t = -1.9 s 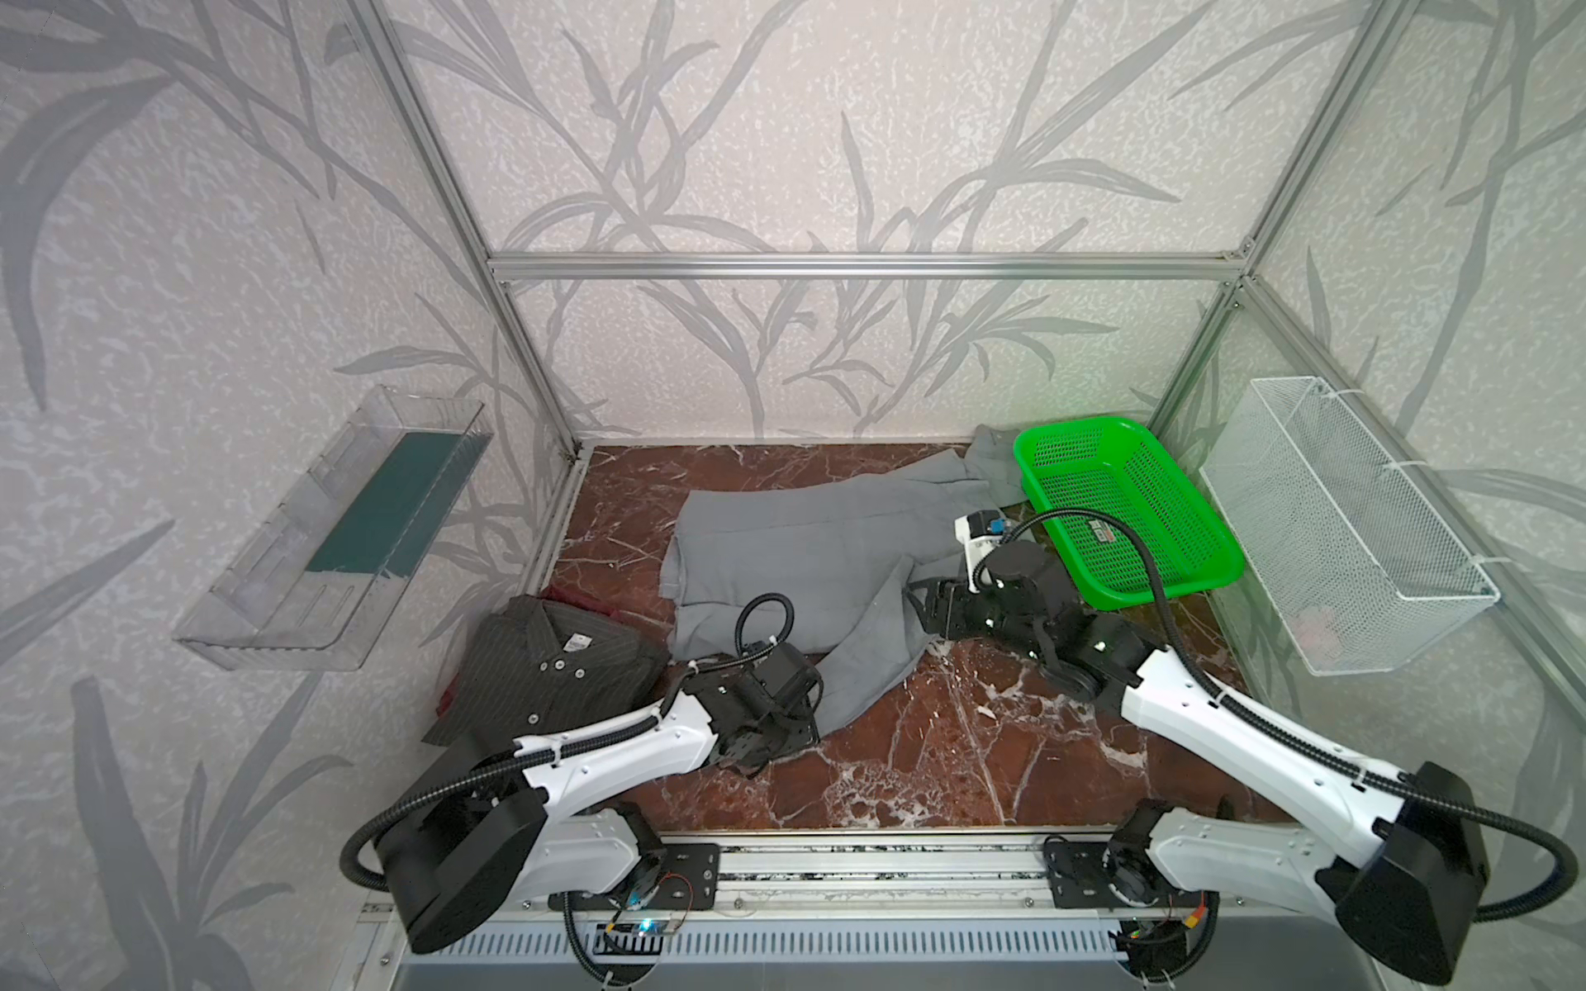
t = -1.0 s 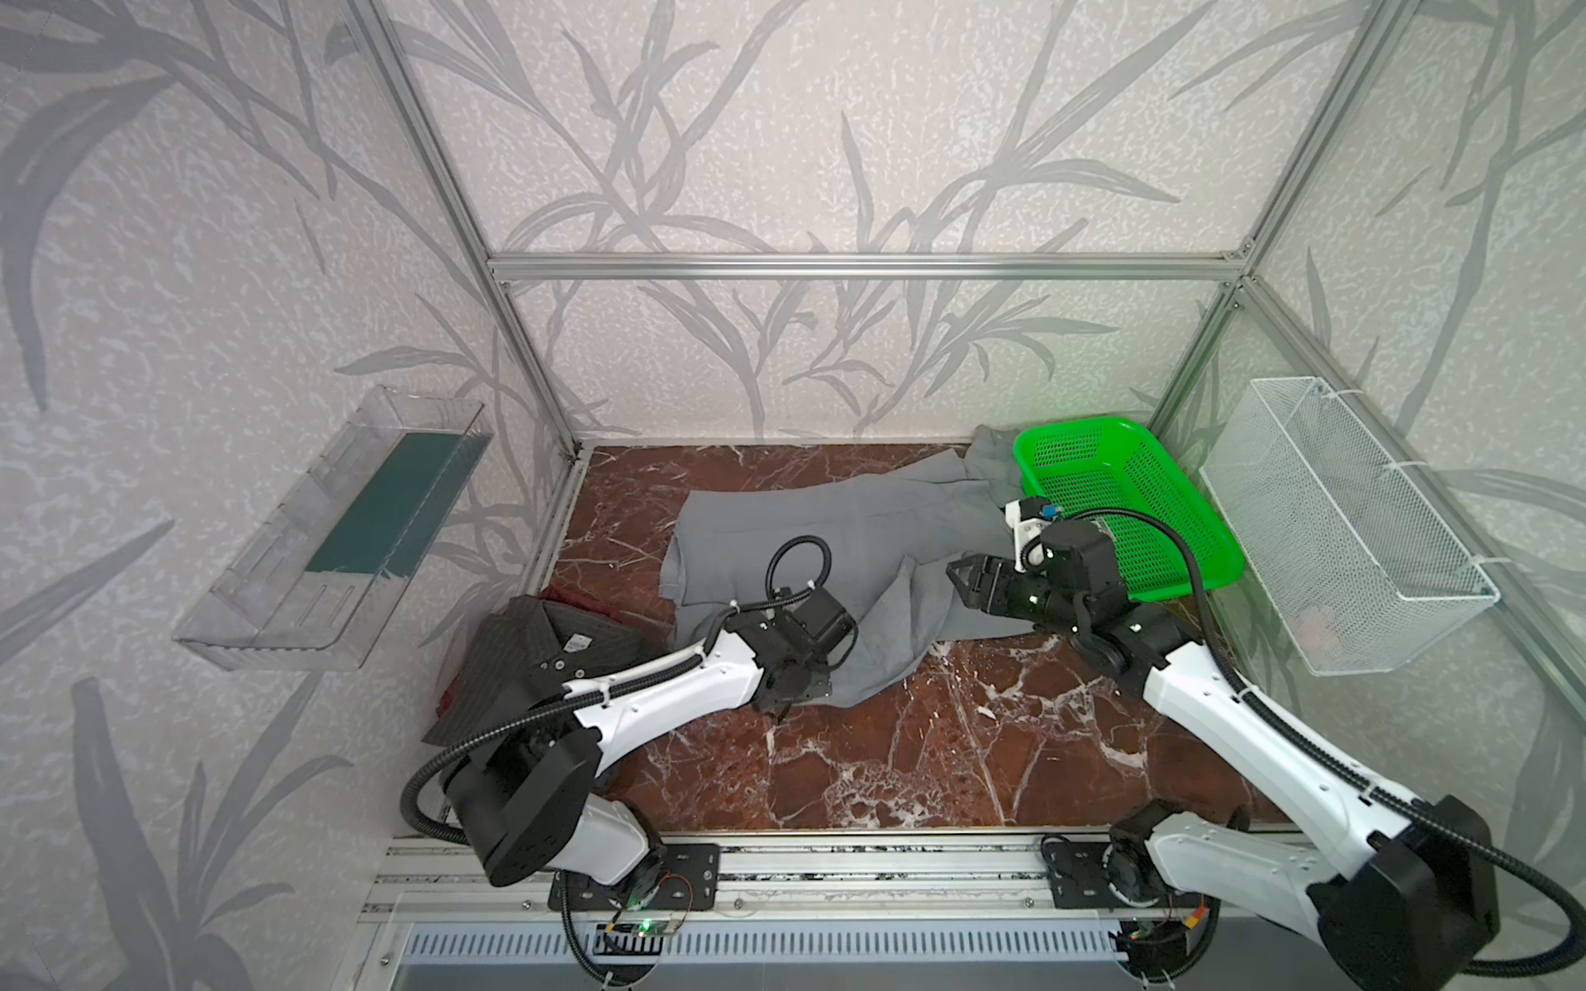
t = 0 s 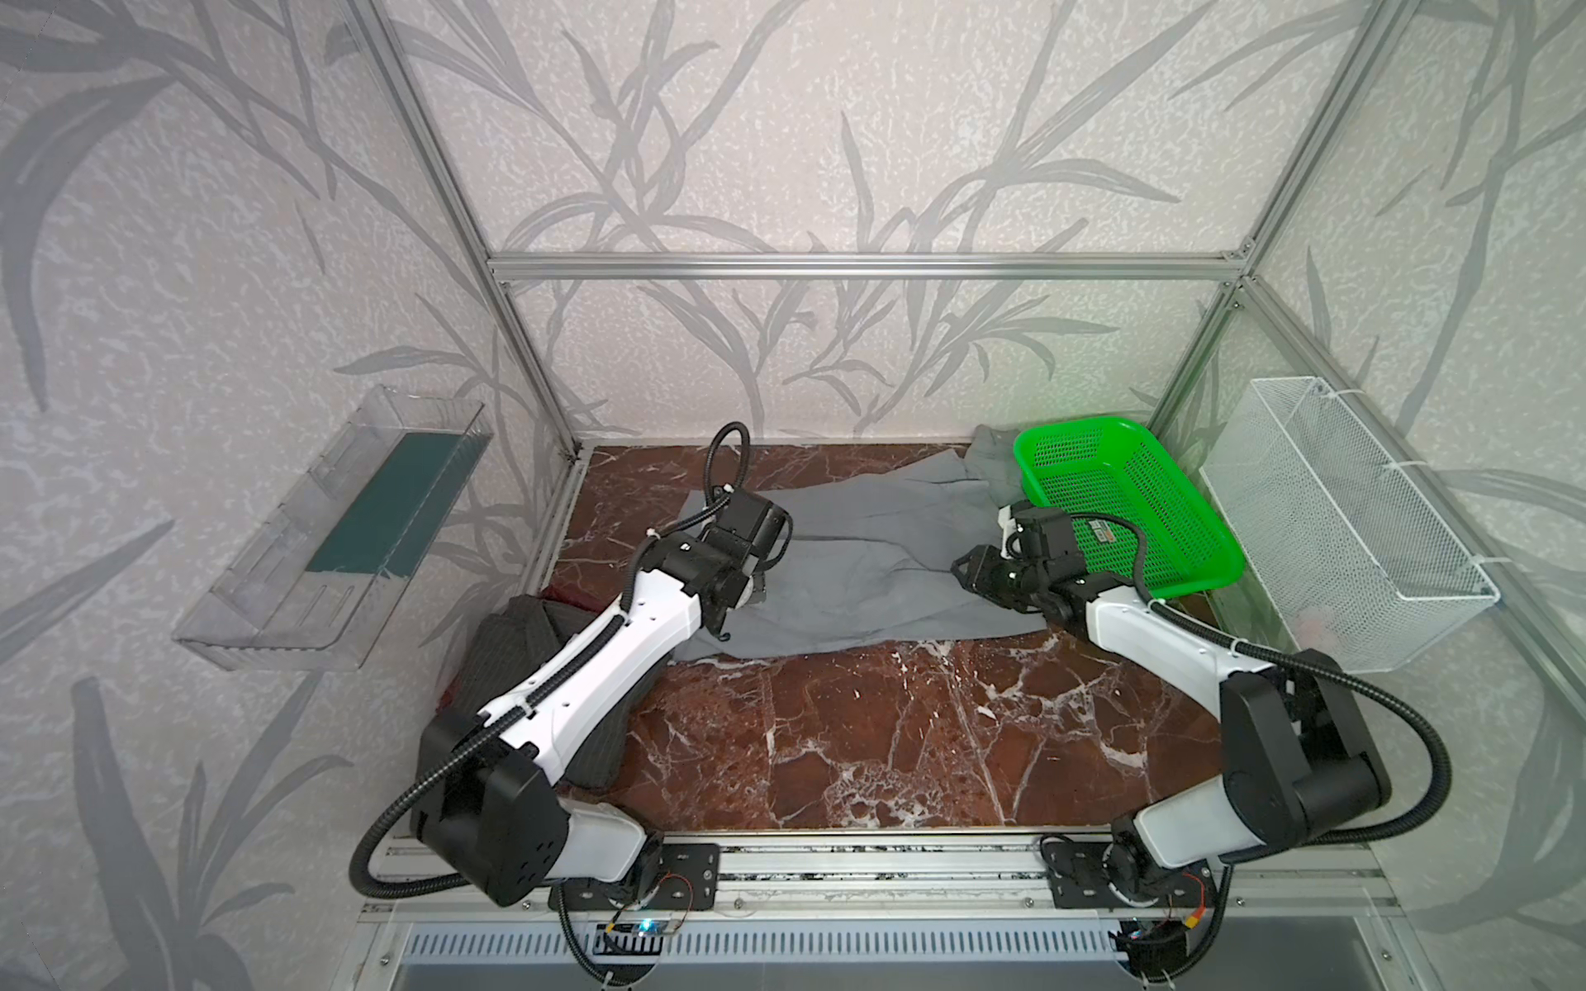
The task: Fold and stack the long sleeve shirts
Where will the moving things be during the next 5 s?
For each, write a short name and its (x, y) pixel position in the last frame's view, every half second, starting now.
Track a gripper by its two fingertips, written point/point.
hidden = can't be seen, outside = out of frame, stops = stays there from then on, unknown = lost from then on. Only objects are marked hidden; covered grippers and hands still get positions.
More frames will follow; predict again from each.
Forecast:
grey long sleeve shirt: (857, 560) (857, 560) (857, 560) (857, 560) (860, 561) (872, 570) (879, 583) (878, 584) (877, 599) (877, 621) (877, 629)
robot's left gripper: (720, 576)/(720, 576) (705, 620)/(705, 620) (699, 626)/(699, 626) (673, 624)/(708, 609) (691, 666)/(724, 650) (685, 694)/(719, 676) (681, 657)/(716, 639) (706, 635)/(740, 620) (699, 670)/(733, 655) (680, 689)/(719, 673) (689, 654)/(728, 638)
robot's right gripper: (953, 566)/(970, 575) (957, 581)/(969, 587) (964, 591)/(977, 597) (966, 591)/(979, 597) (973, 603)/(989, 609) (991, 636)/(1008, 644) (1007, 665)/(1026, 672) (938, 602)/(952, 606) (941, 634)/(954, 637) (944, 694)/(960, 695) (908, 649)/(916, 649)

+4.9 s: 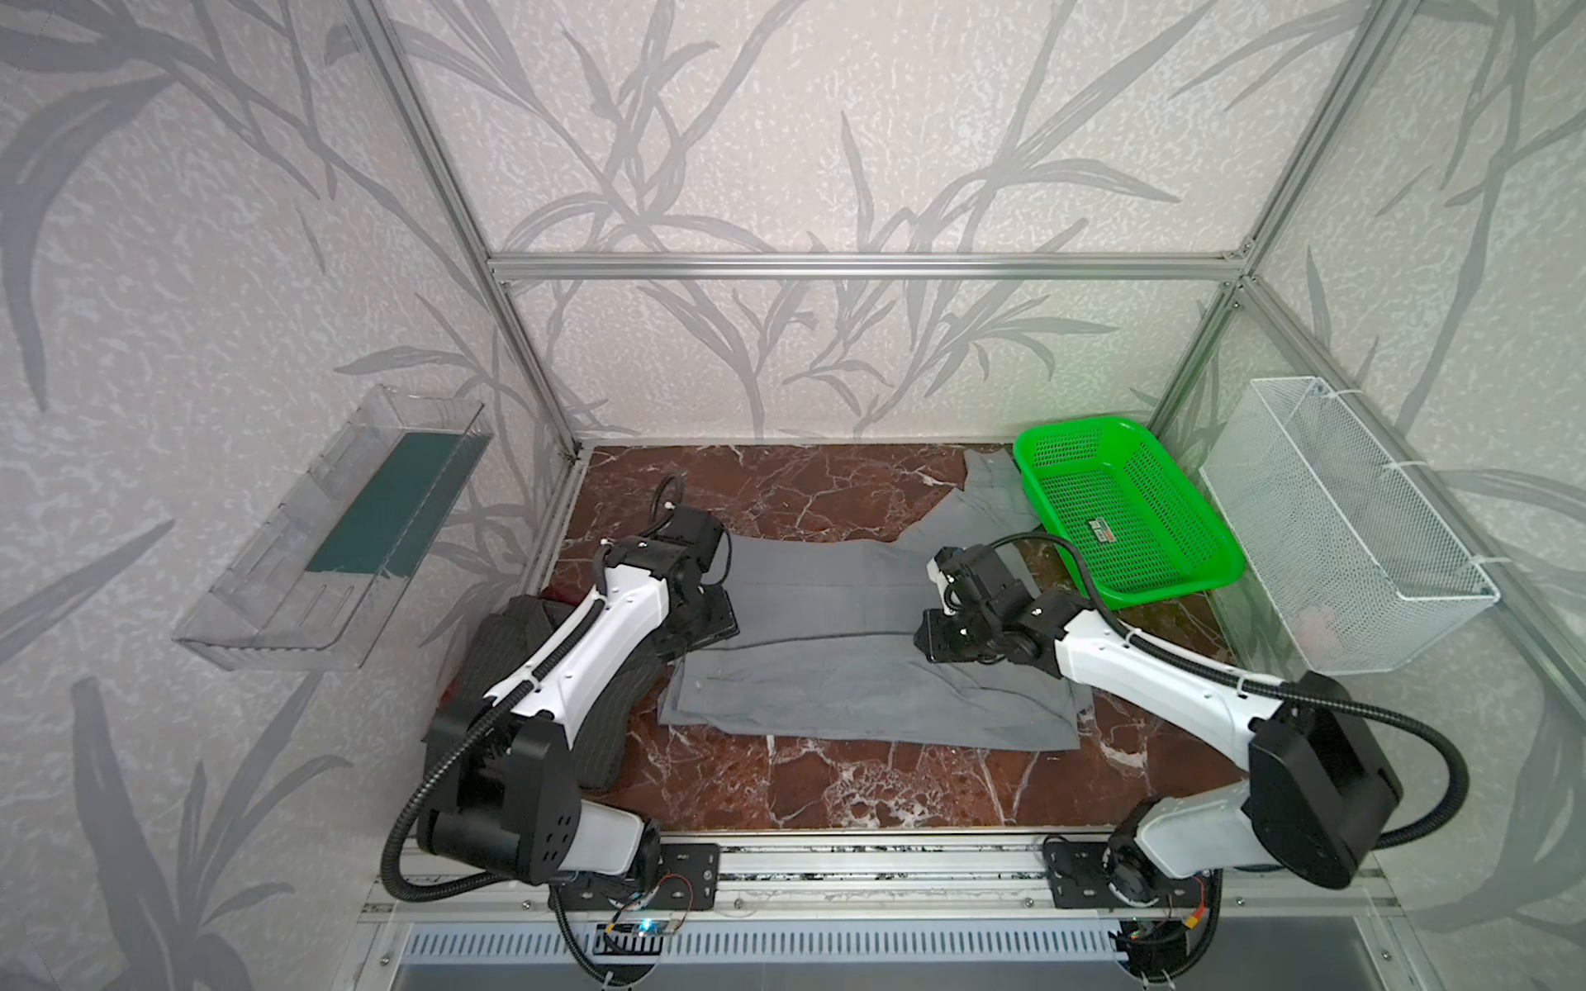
robot's left gripper: (687, 649)/(726, 634) (681, 661)/(723, 646) (659, 607)/(707, 589) (653, 600)/(703, 583) (651, 594)/(701, 578) (651, 593)/(700, 577) (652, 595)/(701, 579) (650, 596)/(699, 580) (650, 597)/(698, 581) (651, 591)/(698, 575) (655, 572)/(701, 557)
robot's right gripper: (914, 643)/(924, 642) (881, 642)/(893, 641) (918, 500)/(959, 504) (944, 452)/(984, 461) (955, 485)/(988, 493) (931, 504)/(939, 506) (906, 499)/(936, 503) (899, 498)/(929, 500) (914, 502)/(914, 502) (932, 402)/(932, 402) (973, 323)/(974, 323)

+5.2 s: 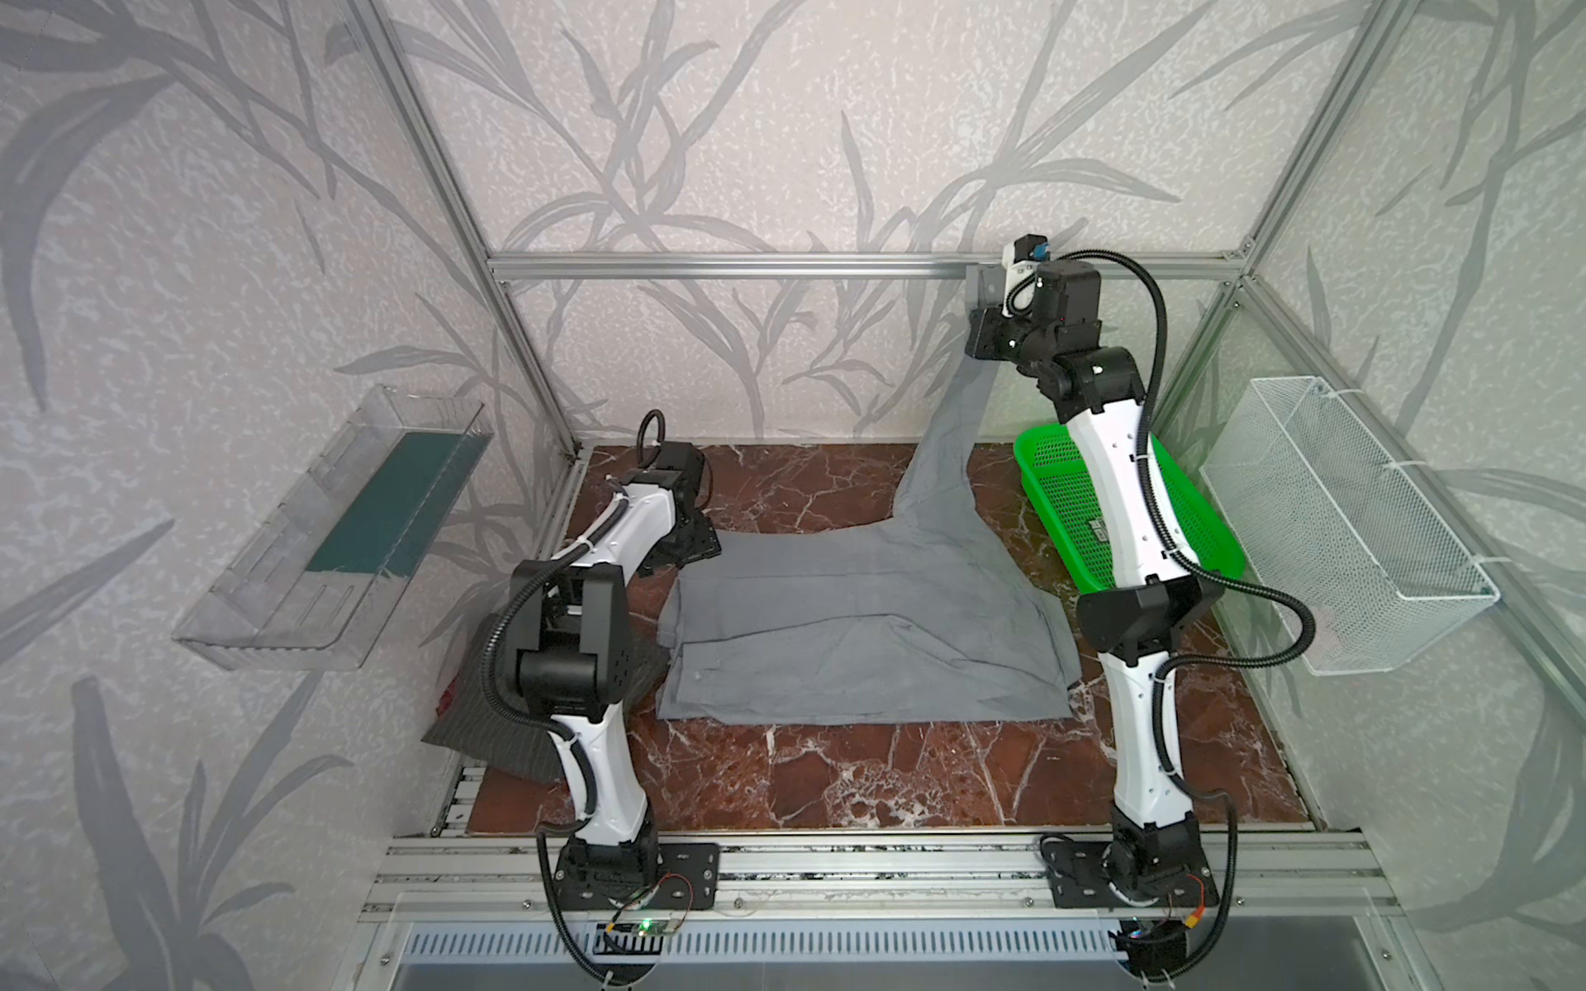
grey long sleeve shirt: (877, 597) (877, 595) (877, 595) (877, 595) (877, 595) (877, 600) (878, 617) (880, 638) stops
robot's left gripper: (653, 568)/(699, 554) (664, 547)/(707, 533) (688, 558)/(718, 549) (697, 549)/(714, 545) (705, 543)/(705, 543) (693, 541)/(693, 541) (703, 558)/(703, 558) (691, 598)/(691, 598) (683, 612)/(684, 611) (649, 633)/(674, 611) (628, 627)/(667, 593)
robot's right gripper: (971, 314)/(971, 314) (971, 302)/(971, 302) (965, 308)/(965, 308) (963, 312)/(963, 312) (968, 314)/(968, 314) (1005, 333)/(1005, 333) (1041, 414)/(1041, 414) (1087, 501)/(1087, 501) (1089, 568)/(1089, 568) (1073, 601)/(1073, 601) (1022, 580)/(1022, 580)

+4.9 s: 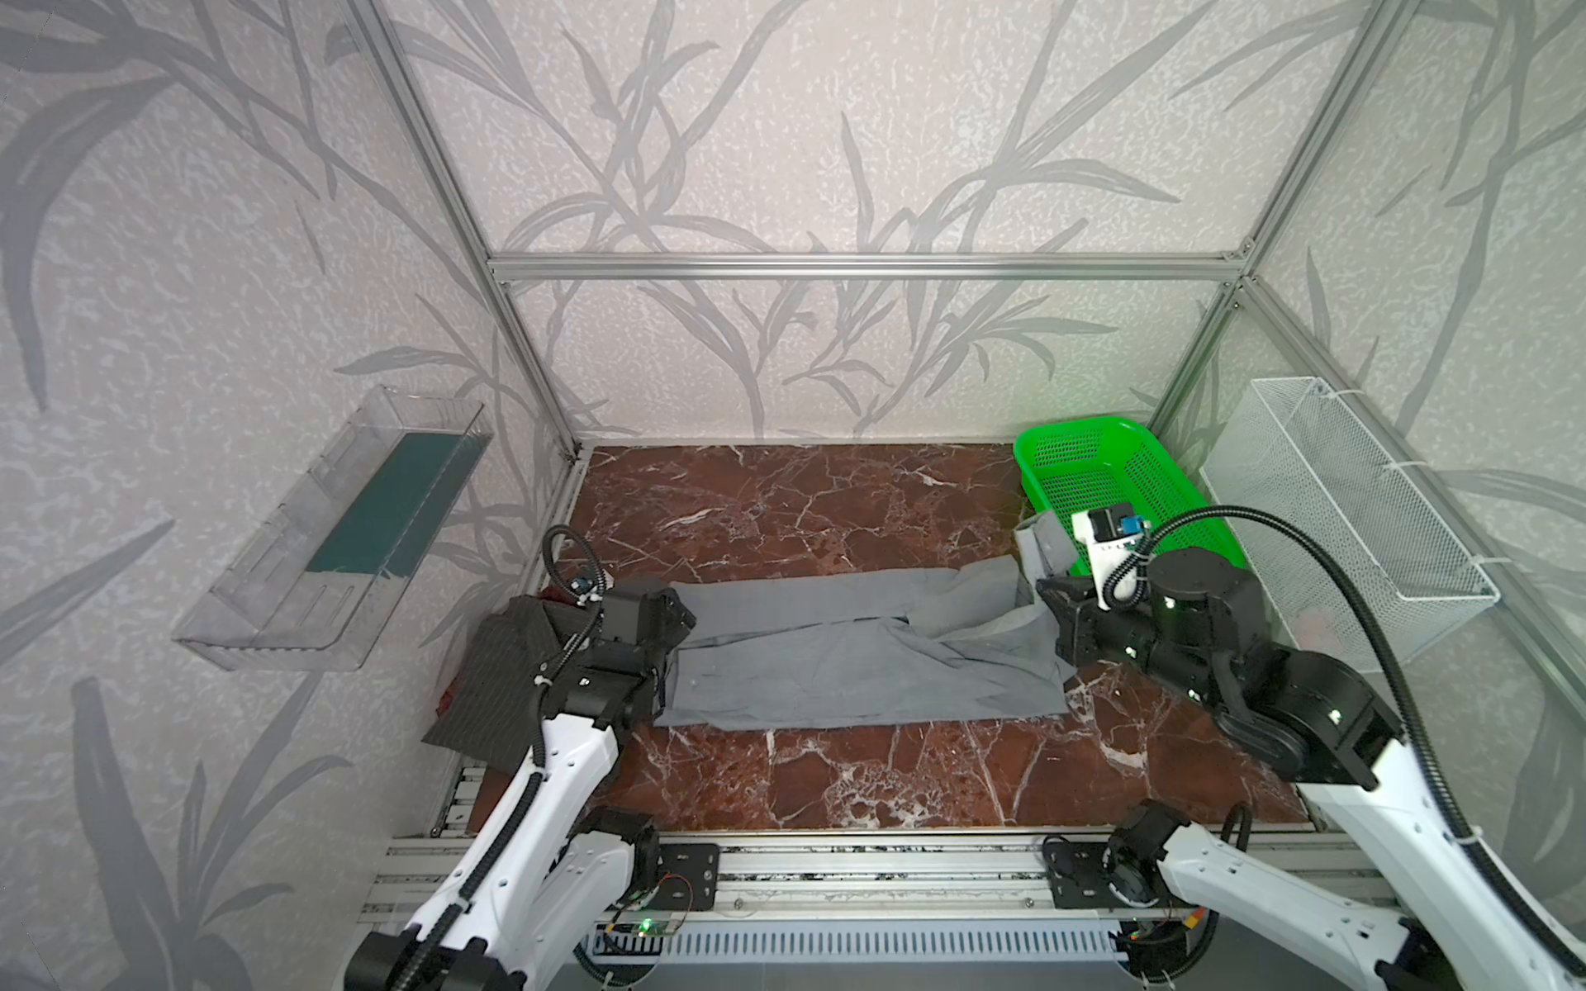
robot's left gripper: (631, 631)/(668, 598) (619, 634)/(665, 601) (598, 631)/(658, 595) (583, 629)/(648, 592) (572, 627)/(636, 587) (569, 628)/(633, 588) (567, 629)/(631, 588) (569, 629)/(633, 588) (604, 635)/(665, 599) (620, 655)/(677, 616) (659, 679)/(715, 646)
robot's right gripper: (1037, 586)/(1037, 586) (975, 605)/(975, 605) (876, 578)/(876, 578) (815, 590)/(815, 590) (767, 605)/(767, 605) (747, 635)/(747, 635) (732, 670)/(741, 658) (738, 650)/(748, 643) (745, 659)/(751, 656) (756, 685)/(777, 674) (909, 609)/(940, 611)

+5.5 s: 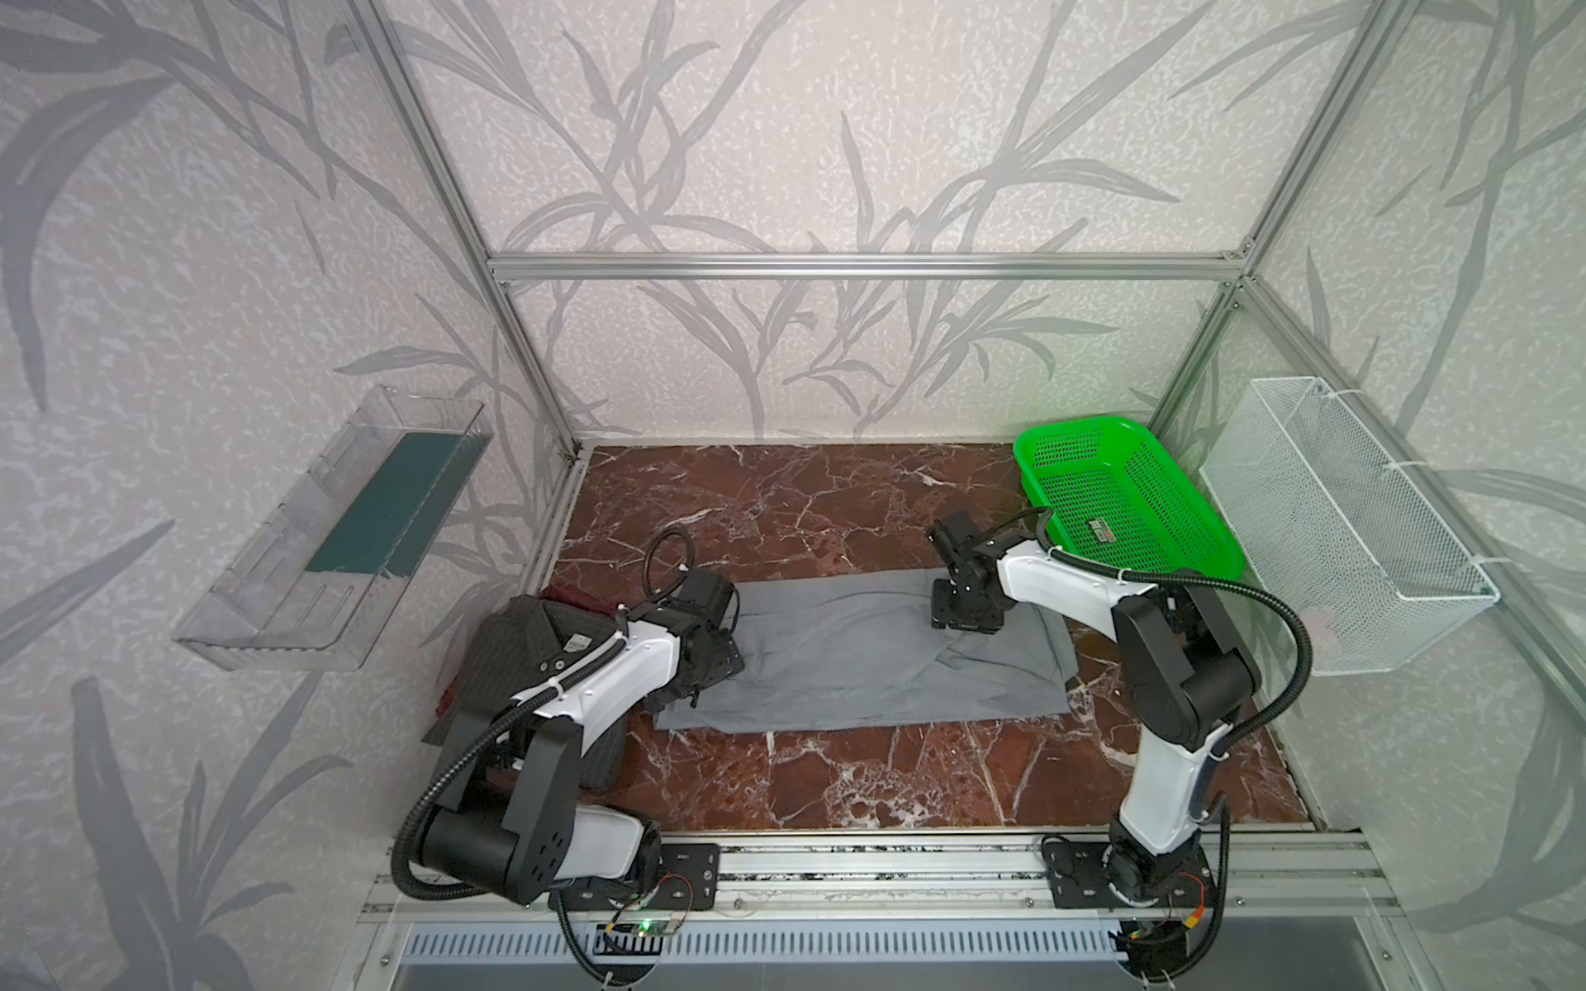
grey long sleeve shirt: (862, 649) (862, 649) (860, 644) (851, 624) (838, 600) (852, 596) (867, 592) (875, 599) (904, 624) stops
robot's left gripper: (666, 693)/(722, 665) (677, 698)/(733, 671) (680, 706)/(735, 679) (702, 734)/(756, 708) (760, 743)/(813, 719) (817, 745)/(873, 721) (729, 712)/(792, 683) (700, 695)/(765, 670) (727, 724)/(788, 700) (757, 771)/(810, 751) (798, 764)/(831, 749)
robot's right gripper: (940, 620)/(970, 624) (951, 639)/(982, 646) (944, 657)/(973, 664) (930, 603)/(957, 607) (904, 553)/(930, 554) (905, 550)/(933, 552) (830, 664)/(853, 662) (848, 687)/(870, 685) (966, 680)/(997, 681) (959, 775)/(992, 776) (941, 796)/(974, 802)

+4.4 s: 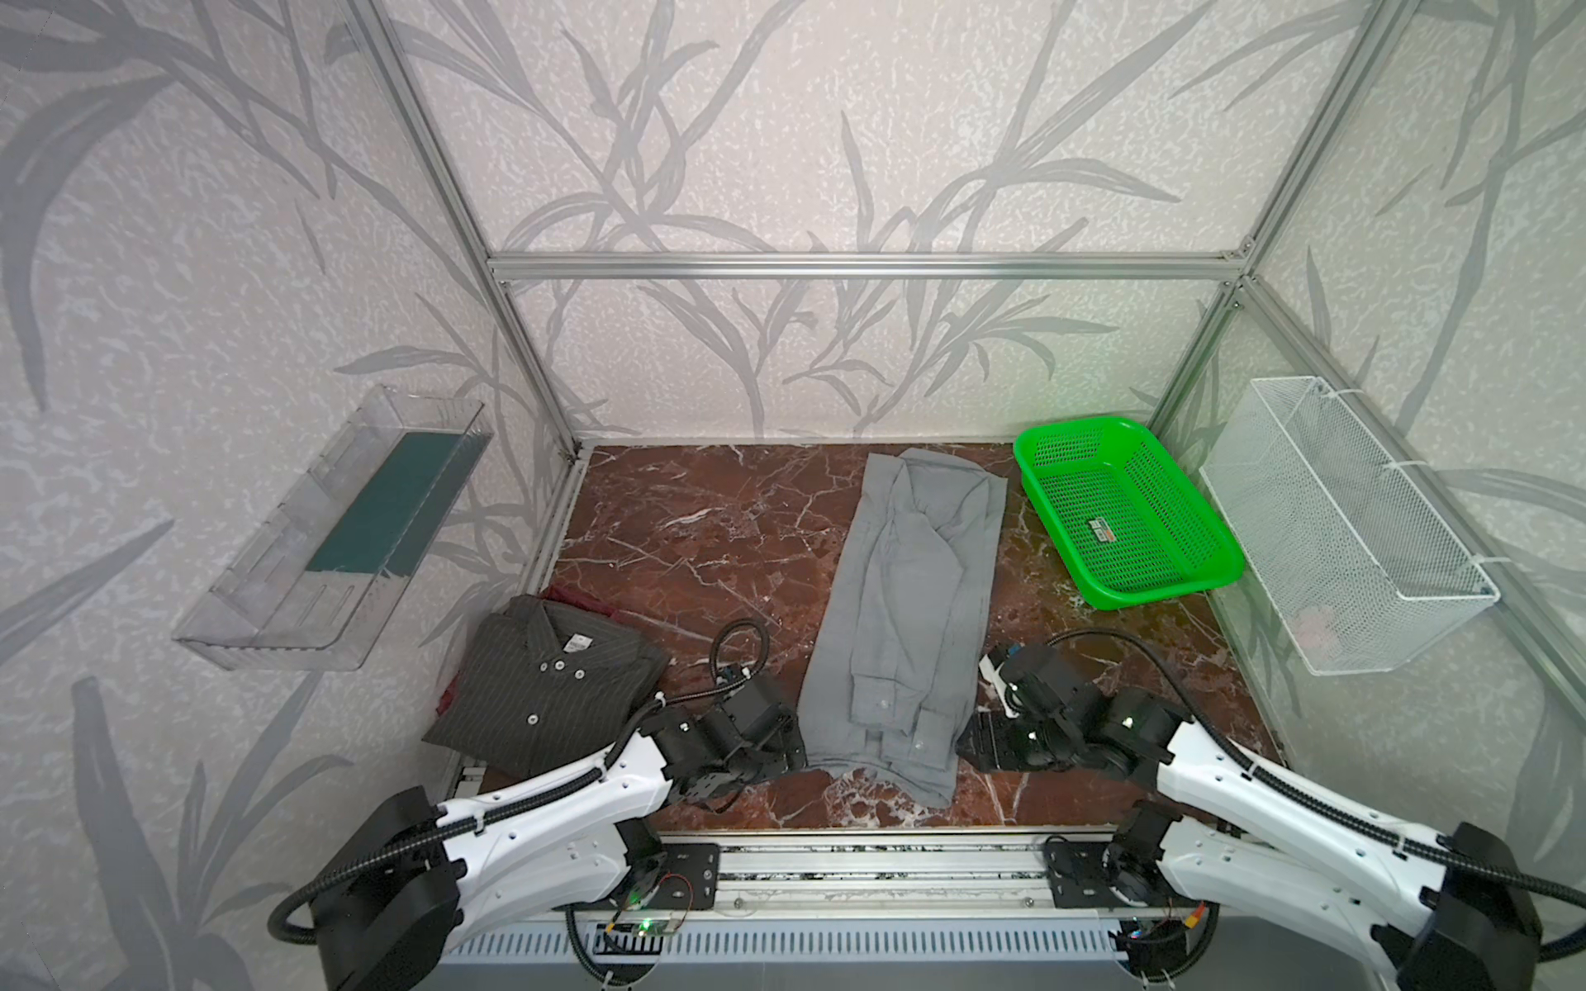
grey long sleeve shirt: (904, 624) (904, 624) (904, 624) (904, 624) (927, 619) stops
robot's left gripper: (748, 769)/(803, 749) (792, 765)/(830, 749) (819, 768)/(838, 759) (831, 771)/(837, 768) (885, 769)/(885, 769) (911, 756)/(915, 755) (851, 779)/(880, 768) (843, 775)/(878, 764) (869, 771)/(885, 766) (879, 772)/(879, 772) (905, 742)/(905, 742)
robot's right gripper: (958, 749)/(991, 749) (950, 799)/(983, 804) (928, 788)/(954, 793) (943, 786)/(945, 786) (994, 770)/(994, 770) (1002, 749)/(1010, 751) (1004, 780)/(1035, 788) (990, 782)/(1020, 793) (994, 784)/(1013, 791) (1003, 780)/(1003, 780) (1002, 750)/(1002, 750)

